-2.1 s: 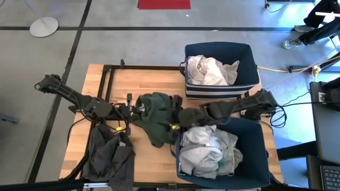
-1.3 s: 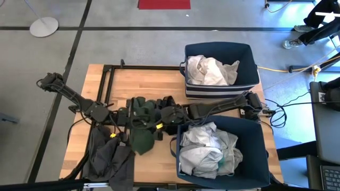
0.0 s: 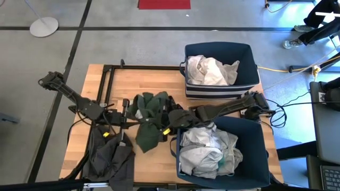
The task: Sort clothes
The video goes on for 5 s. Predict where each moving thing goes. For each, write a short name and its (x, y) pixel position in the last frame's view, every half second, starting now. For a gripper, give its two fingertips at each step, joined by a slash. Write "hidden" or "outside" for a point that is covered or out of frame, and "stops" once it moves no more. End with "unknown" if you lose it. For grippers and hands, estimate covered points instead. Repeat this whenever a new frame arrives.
dark green garment: (149, 120) (159, 107) (190, 113) (195, 126) (201, 138) (205, 148) stops
robot's left gripper: (143, 123)/(143, 123) (143, 123)/(143, 124) (143, 124)/(143, 124) (143, 124)/(143, 124) (143, 124)/(143, 124) (143, 124)/(143, 125) (144, 125)/(144, 125) (147, 129)/(147, 129) (159, 126)/(159, 129) (164, 111)/(165, 120) (168, 116)/(168, 125)
robot's right gripper: (147, 118)/(147, 116) (163, 107)/(163, 104) (199, 109)/(200, 105) (217, 135)/(217, 132) (209, 143)/(210, 140) (200, 149)/(201, 147) (197, 148)/(199, 142) (200, 153)/(203, 141) (200, 153)/(203, 140) (200, 152)/(203, 139) (199, 150)/(202, 138)

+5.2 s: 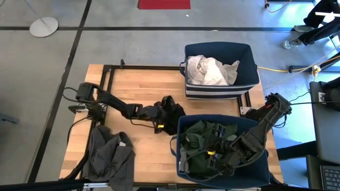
small black garment: (171, 116) (173, 115) (166, 115) (163, 117) (158, 116) (155, 118) (152, 120) (153, 121) (161, 111) (182, 81) (208, 59)
robot's left gripper: (170, 115)/(170, 124) (170, 120)/(170, 123) (164, 119)/(164, 120) (157, 114)/(157, 115) (152, 114)/(152, 114) (152, 118)/(152, 119) (152, 120)/(152, 121) (152, 120)/(153, 126) (145, 120)/(146, 128) stops
robot's right gripper: (199, 150)/(202, 138) (199, 150)/(202, 138) (196, 149)/(198, 135) (183, 129)/(188, 115) (161, 126)/(165, 114) (156, 125)/(159, 114) (153, 128)/(154, 120) (154, 125)/(155, 124) (160, 113)/(160, 111) (186, 74)/(187, 73) (214, 50)/(215, 49)

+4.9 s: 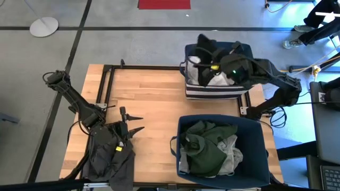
small black garment: (206, 57) (215, 65) (224, 72) (227, 74) (230, 73) stops
dark gray garment: (110, 158) (110, 158) (110, 158) (110, 158) (110, 158) (110, 158) (111, 157) (116, 155) (121, 153) (132, 144) (132, 143)
robot's left gripper: (143, 119)/(144, 127) (143, 119)/(144, 127) (143, 119)/(144, 127) (143, 119)/(144, 127) (143, 119)/(144, 126) (143, 132)/(141, 140) (118, 149)/(119, 155) (116, 152)/(118, 157) (129, 149)/(129, 154) (148, 137)/(148, 142) (151, 132)/(150, 140)
robot's right gripper: (209, 53)/(210, 51) (219, 56)/(220, 55) (216, 65)/(222, 62) (212, 65)/(221, 60) (199, 98)/(205, 88) (192, 134)/(195, 121) (194, 146)/(195, 133) stops

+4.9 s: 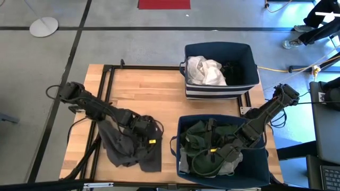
dark gray garment: (132, 143) (133, 143) (134, 143) (136, 145) (139, 147) (142, 147) (145, 144) (149, 137) stops
robot's left gripper: (150, 134)/(150, 141) (135, 124)/(137, 132) (128, 131)/(131, 138) (134, 137)/(136, 144) (140, 139)/(140, 141) (140, 135)/(140, 136) (143, 127)/(143, 127) (147, 120)/(147, 121) (147, 120)/(147, 120) (150, 120)/(150, 121) (154, 123)/(154, 123)
robot's right gripper: (193, 146)/(194, 133) (193, 146)/(194, 133) (193, 146)/(194, 133) (193, 146)/(194, 133) (193, 146)/(194, 133) (192, 146)/(194, 132) (191, 147)/(191, 132) (181, 133)/(183, 119) (168, 128)/(169, 113) (157, 133)/(156, 120) (148, 132)/(147, 119)

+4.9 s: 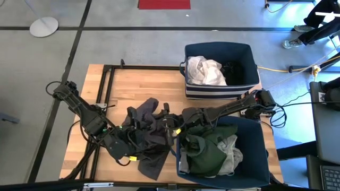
dark gray garment: (149, 137) (148, 137) (148, 137) (148, 128) (164, 105) (193, 90) (218, 96) (224, 114) (216, 131) (202, 133) (197, 134)
robot's left gripper: (153, 123)/(154, 123) (155, 124)/(155, 125) (149, 119)/(149, 127) (127, 104)/(128, 113) (128, 106)/(129, 115) (128, 106)/(130, 114) (128, 106)/(130, 114) (128, 105)/(130, 114) (128, 105)/(130, 113) (131, 106)/(133, 114) (140, 113)/(142, 121)
robot's right gripper: (149, 131)/(148, 118) (148, 128)/(147, 124) (149, 123)/(149, 120) (160, 109)/(161, 107) (183, 90)/(183, 86) (230, 66)/(230, 62) (258, 67)/(259, 64) (261, 112)/(262, 108) (249, 135)/(250, 132) (220, 137)/(220, 134) (205, 131)/(206, 129)

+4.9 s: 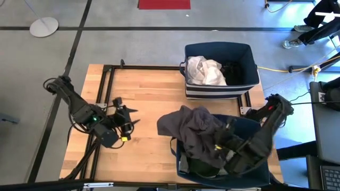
dark gray garment: (197, 134) (194, 134) (195, 135) (199, 139) (200, 140) (201, 141) (201, 141) (203, 144) (205, 147) (206, 150) (206, 152)
robot's left gripper: (138, 110)/(140, 118) (146, 115)/(148, 123) (147, 117)/(148, 125) (147, 117)/(148, 125) (147, 119)/(148, 127) stops
robot's right gripper: (206, 130)/(207, 128) (207, 137)/(208, 136) (212, 143)/(215, 137) (212, 151)/(215, 140) (212, 151)/(215, 141) (213, 146)/(217, 137) (181, 129)/(185, 118) (187, 125)/(191, 116) (192, 134)/(195, 125) (190, 138)/(193, 129) (194, 137)/(197, 126)

